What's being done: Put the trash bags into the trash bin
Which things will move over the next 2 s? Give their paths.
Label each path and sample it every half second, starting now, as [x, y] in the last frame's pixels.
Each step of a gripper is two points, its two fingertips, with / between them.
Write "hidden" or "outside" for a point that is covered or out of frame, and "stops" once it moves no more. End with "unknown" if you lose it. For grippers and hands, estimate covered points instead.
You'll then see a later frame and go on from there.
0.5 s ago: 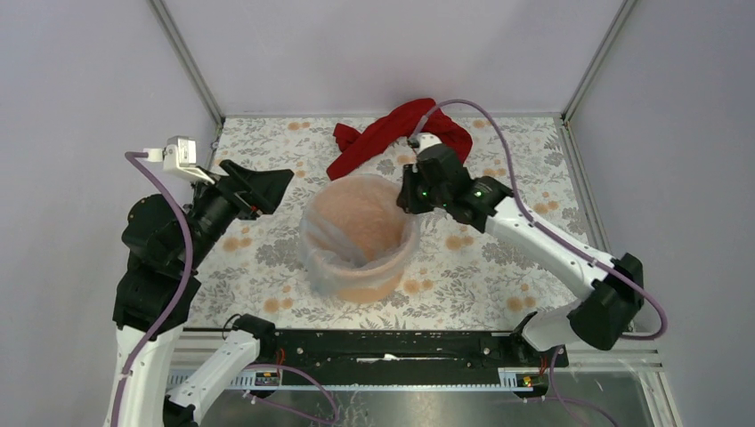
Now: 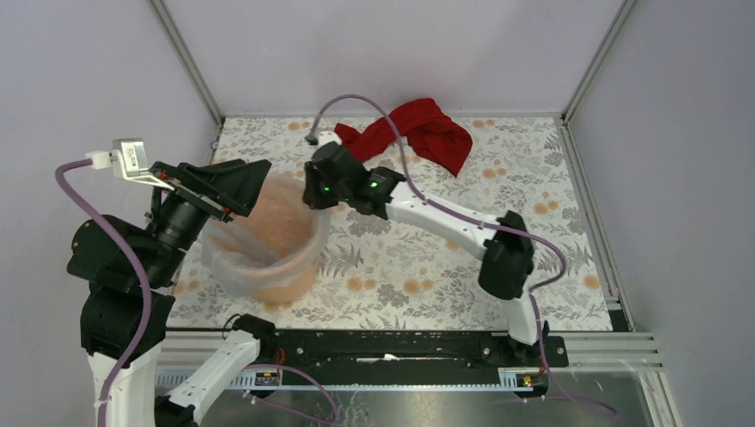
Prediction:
orange bin lined with a clear bag: [267, 239] [221, 256] stops
robot's left gripper: [246, 157]/[269, 156] [239, 160]/[263, 160] [240, 161]/[265, 161] [225, 157]/[251, 154] [212, 140]/[246, 134]
robot's right gripper: [305, 199]/[309, 198] [251, 216]/[255, 214] [237, 220]/[265, 206] [258, 202]/[294, 182] [432, 170]/[475, 157]

